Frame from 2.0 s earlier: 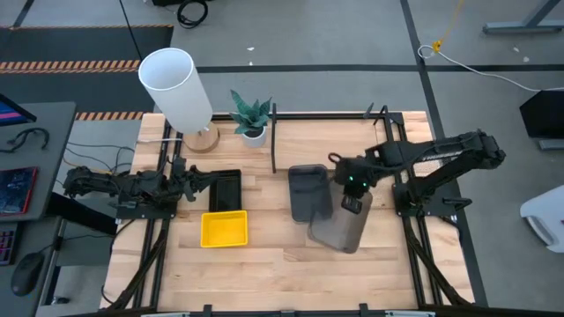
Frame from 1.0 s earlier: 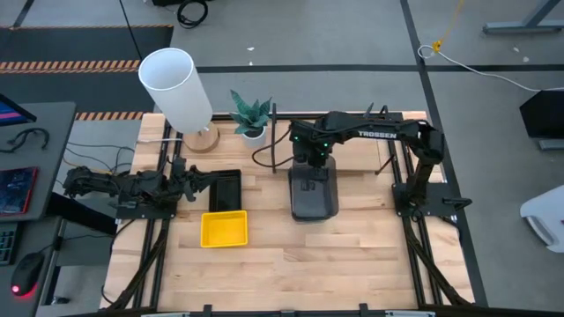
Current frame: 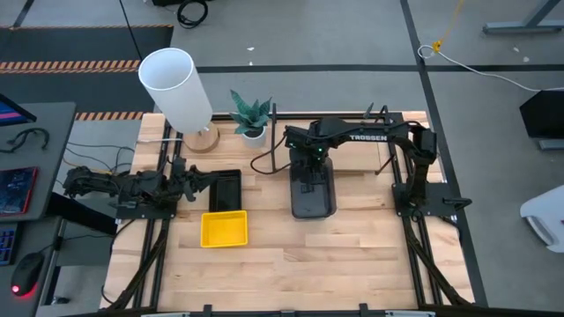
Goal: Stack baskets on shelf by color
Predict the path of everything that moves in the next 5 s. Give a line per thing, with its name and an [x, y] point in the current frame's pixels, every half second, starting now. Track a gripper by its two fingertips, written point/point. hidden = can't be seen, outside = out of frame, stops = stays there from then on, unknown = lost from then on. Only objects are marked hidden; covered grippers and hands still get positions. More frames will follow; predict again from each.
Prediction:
gray basket: [312, 187] [311, 186] [310, 186] [312, 188] [313, 190] [314, 189] [314, 188] [315, 188] [316, 188] [320, 182] [329, 165]
gray basket: [311, 191] [311, 191] [311, 191] [312, 192] [314, 193] [314, 192] [315, 191] [315, 191] [316, 192] [320, 186] [329, 170]
robot's right gripper: [310, 173]/[309, 164] [302, 169]/[301, 159] [303, 174]/[301, 164] [304, 175]/[303, 167] [305, 176]/[305, 175] [306, 174]/[306, 174] [307, 172]/[307, 172] [306, 172]/[306, 171] [307, 172]/[307, 171] [310, 174]/[310, 173] [320, 164]/[320, 163]

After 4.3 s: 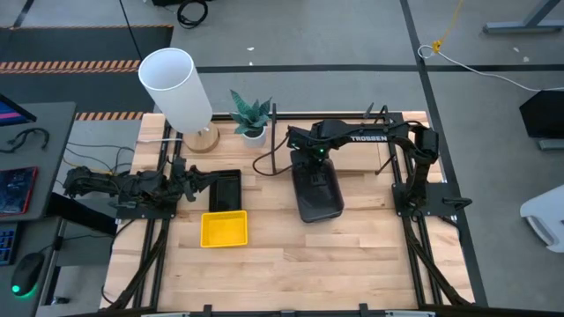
gray basket: [316, 188] [325, 171] [334, 154] [343, 140] [353, 137] [360, 136] [362, 139] stops
gray basket: [316, 192] [325, 176] [334, 160] [343, 146] [353, 142] [360, 141] [362, 143] stops
robot's right gripper: [308, 173]/[308, 172] [315, 172]/[315, 171] [327, 146]/[327, 145] [336, 127]/[336, 126] [342, 124]/[342, 123] [353, 128]/[353, 127] [355, 128]/[355, 123] [355, 125]/[355, 117] [339, 121]/[340, 110] [311, 136]/[311, 124] [289, 175]/[288, 163]

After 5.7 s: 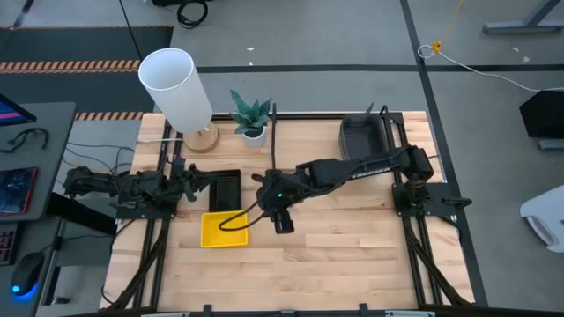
robot's left gripper: [219, 173]/[218, 174] [217, 169]/[217, 169] [213, 166]/[213, 166] [227, 176]/[228, 178] [231, 213]/[233, 220] [231, 218]/[234, 225] [249, 203]/[254, 205] [250, 192]/[261, 193] [251, 195]/[262, 195] [253, 193]/[264, 193] [237, 190]/[248, 192]
robot's right gripper: [263, 217]/[261, 204] [268, 189]/[268, 175] [282, 168]/[281, 154] [279, 150]/[280, 137] [288, 143]/[294, 132] [314, 141]/[319, 130] [317, 141]/[319, 128] [327, 150]/[327, 136] [331, 159]/[331, 146] [331, 165]/[332, 152] [328, 155]/[329, 143]

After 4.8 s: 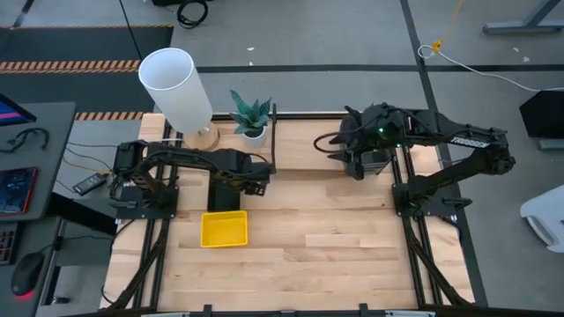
small black basket: [224, 191] [224, 191] [224, 191] [224, 190] [226, 188] [240, 189] [265, 194] [288, 180] [311, 166] [310, 151] [308, 143]
robot's left gripper: [238, 188]/[249, 190] [236, 199]/[248, 200] [237, 206]/[244, 207] [239, 206]/[240, 206] [240, 205]/[240, 205] [246, 202]/[247, 202] [271, 212]/[272, 212] [303, 197]/[304, 197] [326, 182]/[326, 183] [319, 158]/[320, 158] [322, 157]/[328, 157]
robot's right gripper: [328, 157]/[329, 145] [328, 158]/[329, 146] [326, 157]/[327, 144] [324, 156]/[325, 143] [324, 156]/[325, 144] [325, 156]/[325, 144] [325, 153]/[326, 141] [332, 137]/[334, 125] [344, 133]/[348, 121] stops

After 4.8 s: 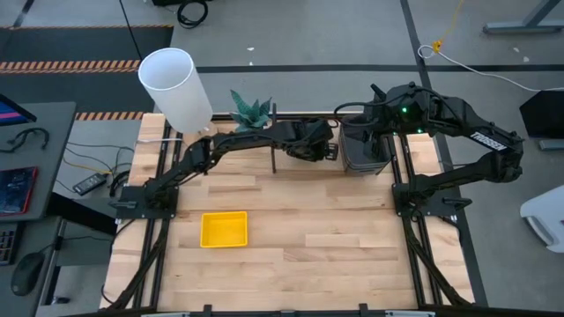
small black basket: [307, 142] [310, 144] [314, 146] [318, 147] [323, 148] stops
robot's left gripper: [320, 156]/[323, 156] [324, 154]/[335, 155] [329, 153]/[337, 155] [325, 153]/[332, 156] [339, 151]/[344, 153] [339, 143]/[343, 146] [315, 177]/[318, 182] [285, 213]/[287, 220] [259, 217]/[259, 220] [235, 222]/[236, 224] [211, 223]/[216, 226]
robot's right gripper: [346, 136]/[349, 124] [346, 136]/[349, 124] [350, 136]/[353, 124] [350, 136]/[353, 124] [350, 135]/[352, 123] [354, 132]/[358, 120] [363, 126]/[367, 114] [362, 126]/[366, 114] [356, 132]/[359, 121] [353, 135]/[356, 123] [350, 138]/[352, 126]

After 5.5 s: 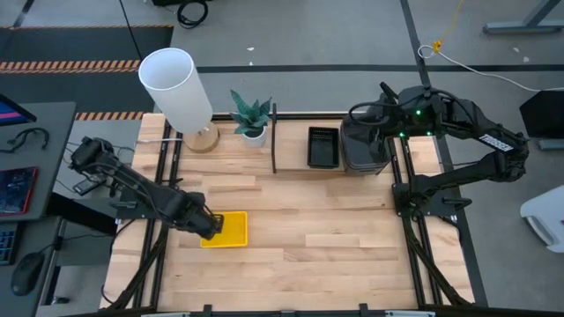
yellow basket: [224, 229] [224, 229] [221, 228] [222, 228] [224, 228] [226, 228] [263, 203] [303, 159] [304, 140] [301, 136] [299, 137]
robot's left gripper: [198, 228]/[209, 229] [202, 234]/[214, 236] [197, 225]/[208, 228] [224, 228]/[236, 230] [240, 235]/[252, 235] [244, 239]/[251, 241] [268, 232]/[269, 233] [302, 181]/[302, 182] [306, 147]/[306, 148] [312, 148]/[312, 149] [297, 156]/[297, 157]

